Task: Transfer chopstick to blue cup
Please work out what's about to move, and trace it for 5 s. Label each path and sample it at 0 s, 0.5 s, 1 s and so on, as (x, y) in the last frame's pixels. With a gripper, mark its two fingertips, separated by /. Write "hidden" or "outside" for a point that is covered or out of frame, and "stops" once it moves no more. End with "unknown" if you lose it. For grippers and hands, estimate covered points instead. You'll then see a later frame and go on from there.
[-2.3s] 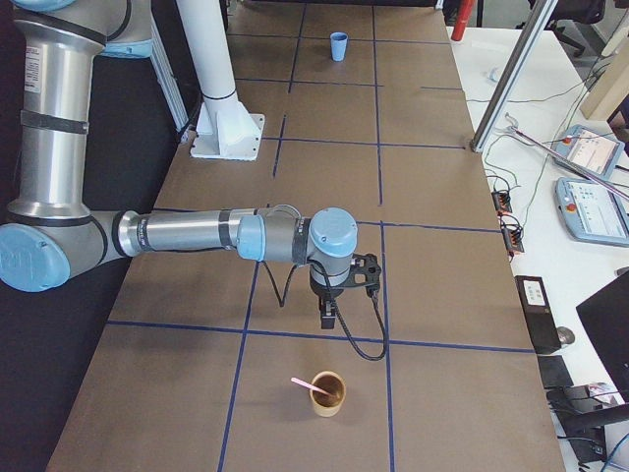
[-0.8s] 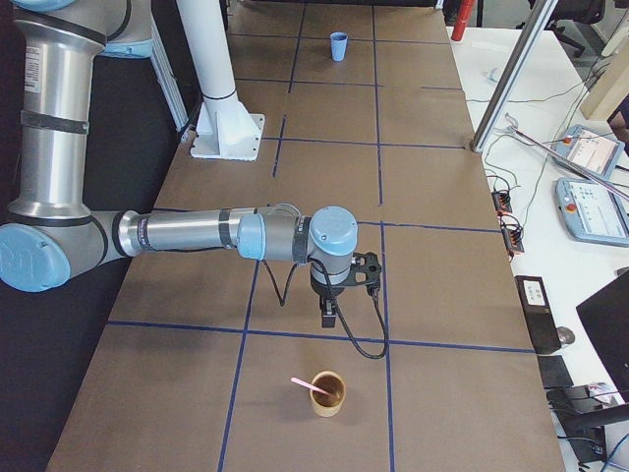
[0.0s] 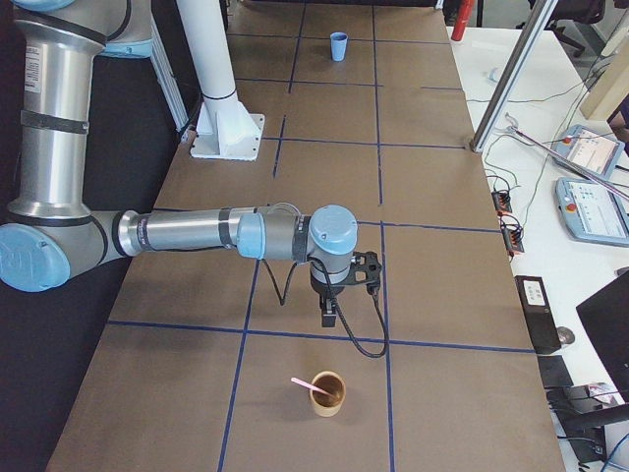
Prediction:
blue cup: (338, 46) (338, 46) (338, 46) (338, 46) (343, 47) (346, 53) (342, 81) (338, 110) (334, 127) stops
robot's left gripper: outside (345, 1)/(342, 6) (342, 21)/(339, 27) (339, 31)/(337, 37) (338, 38)/(337, 39) (349, 41)/(349, 41) (342, 76)/(342, 76) (334, 110)/(334, 110) (329, 119)/(329, 119) stops
robot's right gripper: (325, 286)/(327, 320) (325, 285)/(326, 319) (324, 284)/(326, 319) (324, 284)/(325, 319) (324, 285)/(325, 319) (323, 286)/(324, 320) (324, 281)/(325, 315) (325, 277)/(327, 312) (326, 272)/(327, 307) stops

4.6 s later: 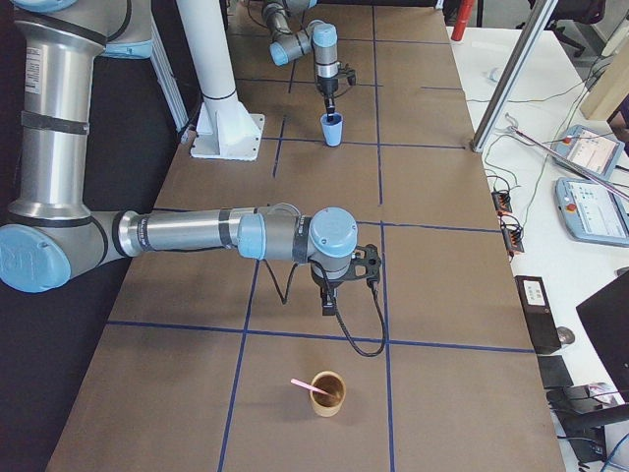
pink chopstick: (314, 388) (314, 388) (314, 388) (314, 388) (314, 388) (314, 388) (315, 389) (315, 393) (317, 389) (317, 380) (313, 360)
robot's left gripper: (328, 120)/(328, 120) (328, 119)/(328, 120) (328, 113)/(330, 119) (328, 81)/(332, 88) (329, 57)/(331, 65) (332, 50)/(334, 59) stops
robot's right gripper: (326, 272)/(327, 306) (326, 272)/(327, 307) (326, 272)/(327, 307) (326, 278)/(329, 312) (323, 303)/(324, 339) (303, 351)/(304, 390) (295, 377)/(295, 409) (300, 388)/(300, 394) (306, 382)/(306, 386) (308, 364)/(309, 368) (291, 334)/(291, 338)

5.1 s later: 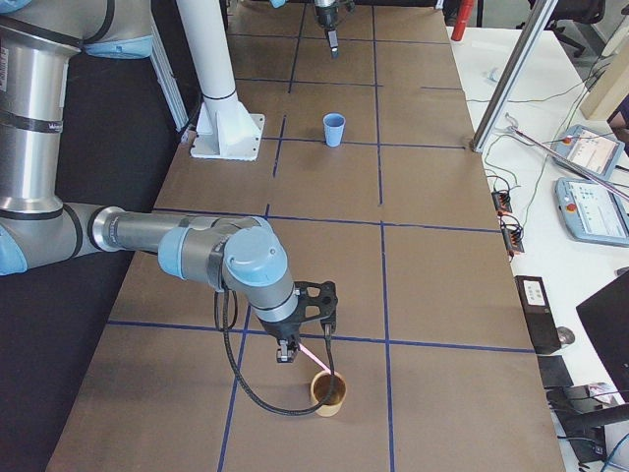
pink chopstick: (313, 357) (309, 336) (329, 270) (353, 197) (356, 156) (348, 135) (339, 114) (338, 108) (342, 115) (341, 118) (340, 122)
robot's left gripper: (330, 50)/(333, 58) (330, 52)/(334, 60) (330, 52)/(334, 60) (330, 51)/(334, 60) (332, 51)/(335, 59) (332, 51)/(336, 59) (332, 51)/(336, 60) (332, 52)/(336, 60) (332, 52)/(335, 60) (334, 47)/(335, 57) (344, 21)/(341, 30)
robot's right gripper: (290, 331)/(290, 335) (291, 306)/(291, 310) (322, 248)/(321, 251) (351, 170)/(350, 173) (344, 107)/(342, 109) (331, 90)/(330, 92) (331, 88)/(330, 90) (332, 96)/(330, 98) (340, 95)/(333, 104) (353, 101)/(338, 120) (352, 162)/(340, 186)

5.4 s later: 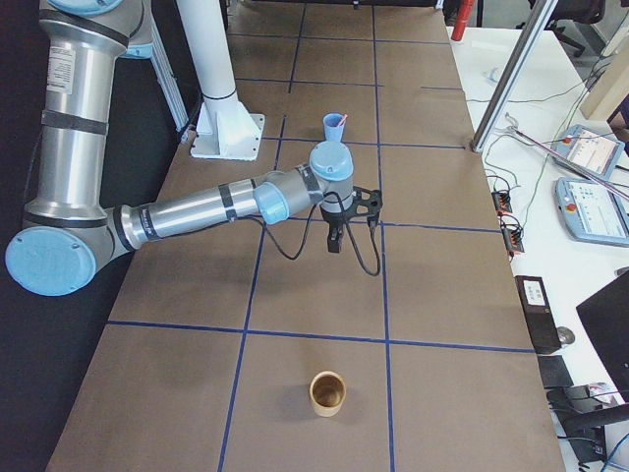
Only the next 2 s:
robot's left gripper: (357, 1)/(352, 10) outside outside outside outside
robot's right gripper: (343, 216)/(337, 245) (325, 282)/(328, 317) (320, 293)/(323, 329) (322, 291)/(323, 326) (326, 292)/(328, 327)

